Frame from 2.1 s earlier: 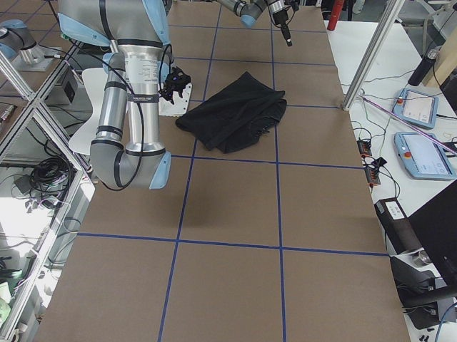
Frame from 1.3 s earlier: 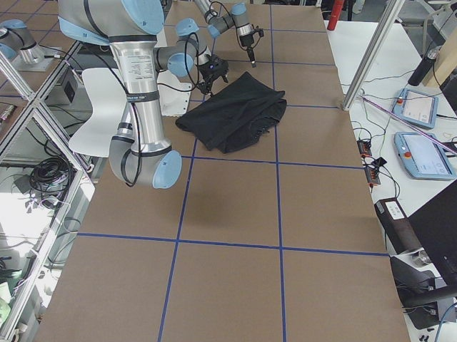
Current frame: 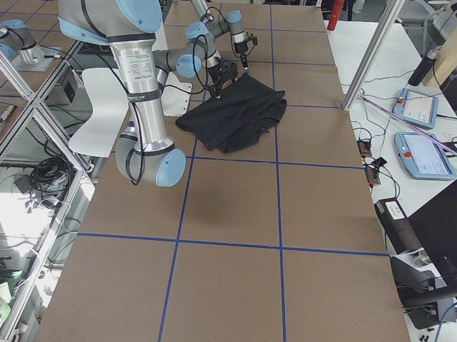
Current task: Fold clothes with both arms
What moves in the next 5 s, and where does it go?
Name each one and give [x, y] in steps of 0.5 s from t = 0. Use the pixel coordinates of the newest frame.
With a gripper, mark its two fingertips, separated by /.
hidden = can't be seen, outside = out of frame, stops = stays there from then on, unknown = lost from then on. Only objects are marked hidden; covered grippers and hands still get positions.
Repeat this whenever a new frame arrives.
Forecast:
black T-shirt: [236, 113] [241, 111] [247, 110] [261, 106] [266, 106] [270, 106] stops
robot's left gripper: [247, 74]/[247, 74] [248, 74]/[248, 74] [274, 70]/[274, 70] [303, 71]/[303, 71] [319, 74]/[319, 74] [317, 66]/[317, 70] [296, 55]/[295, 58] [289, 50]/[288, 53] stops
robot's right gripper: [235, 87]/[223, 100] [236, 88]/[223, 101] [236, 88]/[224, 101] [237, 89]/[224, 102] [237, 90]/[224, 103] [238, 89]/[226, 101] [232, 88]/[224, 100] [222, 98]/[223, 106] [220, 105]/[222, 109] stops

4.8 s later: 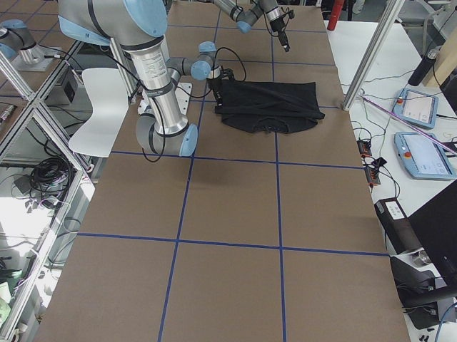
robot's right gripper: [219, 106]/[220, 109] [220, 107]/[220, 107] [223, 105]/[223, 105] [213, 115]/[213, 115] [210, 116]/[210, 116] [217, 110]/[215, 117] [227, 104]/[217, 115] [231, 110]/[220, 120] [227, 115]/[217, 124] [226, 117]/[217, 126] [224, 121]/[220, 125]

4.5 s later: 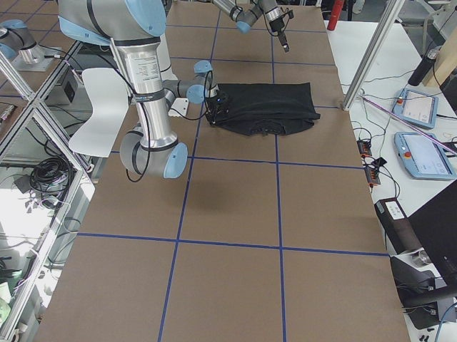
robot's left gripper: [287, 51]/[287, 53] [287, 51]/[287, 53] [287, 51]/[287, 53] [287, 51]/[287, 53] [286, 51]/[286, 52] [262, 61]/[264, 60] [231, 76]/[235, 75] [216, 83]/[219, 83] [210, 86]/[212, 86] [208, 87]/[210, 87] [208, 87]/[209, 88]
robot's right gripper: [226, 117]/[217, 126] [224, 121]/[220, 125] [222, 122]/[222, 122] [222, 120]/[221, 120] [220, 120]/[220, 121] [216, 120]/[216, 120] [214, 120]/[214, 121] stops

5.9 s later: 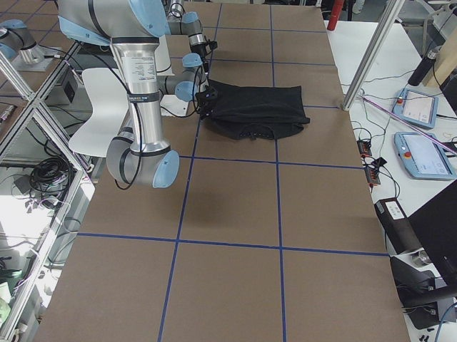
black T-shirt: [254, 110] [257, 111] [260, 112] [265, 112] [271, 112] [276, 112] stops
robot's left gripper: [207, 80]/[207, 80] [212, 69]/[212, 69] [233, 63]/[233, 63] [256, 66]/[256, 66] [277, 69]/[277, 69] [290, 72]/[290, 72] [299, 72]/[303, 73] [303, 68]/[307, 68] [300, 60]/[303, 61] [291, 36]/[290, 39] [288, 8]/[282, 13]
robot's right gripper: [210, 117]/[210, 117] [209, 108]/[209, 109] [228, 106]/[227, 106] [253, 108]/[253, 108] [275, 108]/[275, 109] [290, 113]/[290, 114] [306, 112]/[304, 115] [323, 102]/[314, 113] [311, 107]/[303, 120] [300, 136]/[296, 152] [291, 183]/[291, 204]

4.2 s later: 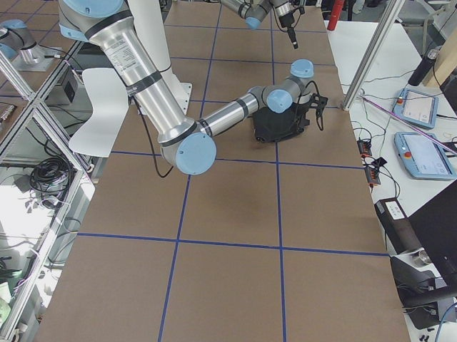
robot's left gripper: [296, 50]/[297, 51] [289, 24]/[286, 27] outside/[280, 6] outside/[272, 5] outside/[270, 3] stops
robot's right gripper: [303, 116]/[296, 130] [298, 156]/[296, 174] [279, 199]/[281, 222] [268, 207]/[270, 231] [272, 203]/[274, 227] [274, 202]/[275, 226] [272, 202]/[274, 227] [269, 203]/[269, 227] [265, 203]/[266, 227] stops

